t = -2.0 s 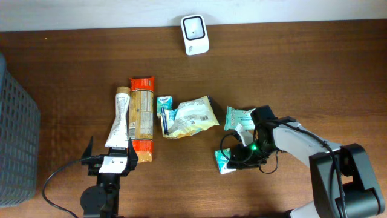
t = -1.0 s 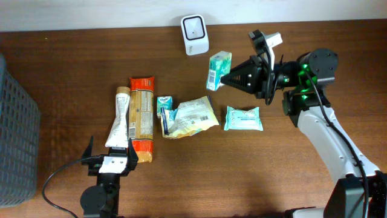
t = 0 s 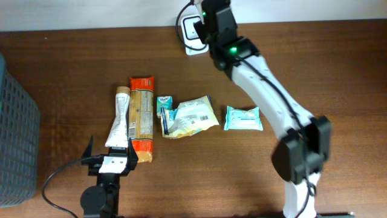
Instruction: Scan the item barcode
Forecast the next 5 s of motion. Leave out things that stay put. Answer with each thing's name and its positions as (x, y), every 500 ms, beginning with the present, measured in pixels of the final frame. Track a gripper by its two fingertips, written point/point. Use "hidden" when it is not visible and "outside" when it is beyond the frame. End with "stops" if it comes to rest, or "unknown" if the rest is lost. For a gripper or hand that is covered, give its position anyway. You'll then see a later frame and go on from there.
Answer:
small teal tissue pack: hidden hidden (217, 17) (275, 66) (313, 110) (312, 117) stops
mint green wet wipes packet: (243, 119) (243, 119) (243, 119) (243, 119) (243, 119) (243, 119) (244, 119) (245, 117) (238, 111) (231, 104) (231, 105)
robot's right gripper: (208, 8)/(208, 8) (198, 27)/(198, 27) (200, 32)/(200, 32) (300, 69)/(300, 70) (305, 106)/(323, 120) (215, 106)/(231, 104) (222, 114)/(234, 112) (236, 117)/(236, 117) (225, 89)/(225, 89) (217, 93)/(233, 92) (211, 104)/(222, 98)

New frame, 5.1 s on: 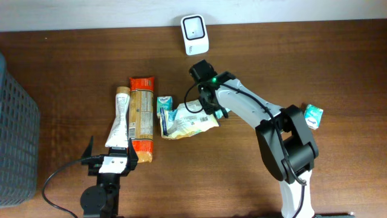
mint green wet wipes packet: (231, 105) (231, 106) (215, 105) (212, 100) (220, 92) (219, 91) (218, 92) (216, 93) (221, 102) (229, 98) (231, 97)
pale yellow snack bag with blue edges: (188, 119) (188, 119) (188, 119) (188, 119) (188, 119) (188, 119) (188, 119) (188, 120) (188, 121) (198, 117) (201, 117)
robot's right gripper: (210, 105)/(221, 98) (219, 106)/(222, 104) (217, 89)/(217, 89) (223, 90)/(233, 94) (225, 78)/(240, 79) (229, 91)/(229, 91) (222, 99)/(222, 99) (200, 111)/(209, 106) (194, 99)/(202, 100) (215, 107)/(222, 109) (242, 88)/(255, 93)

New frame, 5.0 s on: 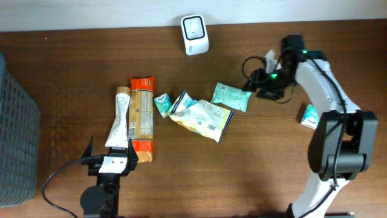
mint green wet wipes packet: (231, 97) (227, 97) (224, 71) (220, 45) (212, 11) (205, 18) (202, 21) (203, 11) (251, 46) (314, 101) (314, 113)
pale yellow snack bag with blue edges: (201, 117) (201, 117) (200, 120) (199, 123) stops
robot's right gripper: (242, 88)/(255, 93) (230, 93)/(243, 98) (227, 95)/(227, 95) (242, 66)/(242, 66) outside (205, 16)/(205, 16) (197, 18)/(197, 18) (194, 17)/(194, 17) (268, 22)/(268, 22) (327, 105)/(327, 105) (310, 101)/(325, 111)

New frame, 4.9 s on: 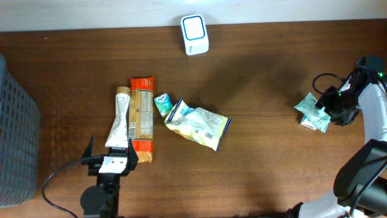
pale yellow snack bag with blue edges: (198, 125) (198, 125) (197, 124) (206, 124) (207, 124) (215, 109) (214, 109) (212, 109) (212, 101) (214, 52) (195, 1)
robot's right gripper: (316, 107)/(329, 116) (217, 89)/(232, 85) (174, 150)/(187, 144) (215, 103)/(232, 101) (170, 129)/(180, 127) (206, 126)/(221, 124) (235, 75)/(259, 75) (218, 101)/(232, 98) (218, 100)/(218, 100) (236, 49)/(236, 49) outside

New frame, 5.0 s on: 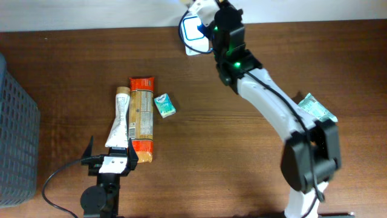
pale yellow snack bag with blue edges: (195, 1) (199, 1) (204, 1) (234, 31) (281, 81) (290, 91) stops
small teal tissue pack: (164, 105) (164, 105) (164, 105) (164, 105) (164, 105) (164, 105) (164, 105) (164, 105) hidden (169, 97) (172, 101)
robot's right gripper: outside (208, 1)/(208, 1) (201, 6)/(201, 6) (261, 22)/(261, 22) (310, 80)/(311, 80) (312, 85)/(322, 90) (212, 57)/(231, 56) (162, 97)/(174, 95) (150, 119)/(156, 116) (180, 87)/(185, 86) (149, 90)/(160, 88)

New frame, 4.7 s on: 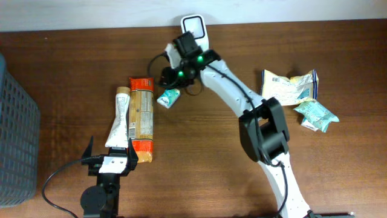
small teal tissue pack: (169, 97) (174, 104) (181, 109) (177, 102) (172, 93) (173, 88) (186, 60) (196, 35) (189, 5) hidden hidden
robot's right gripper: (157, 84)/(164, 83) (156, 99)/(168, 97) (181, 115)/(192, 113) (183, 99)/(191, 93) (174, 82)/(183, 83) (176, 91)/(176, 91) (188, 57)/(188, 57) (197, 31)/(197, 31) outside outside (195, 16)/(195, 16)

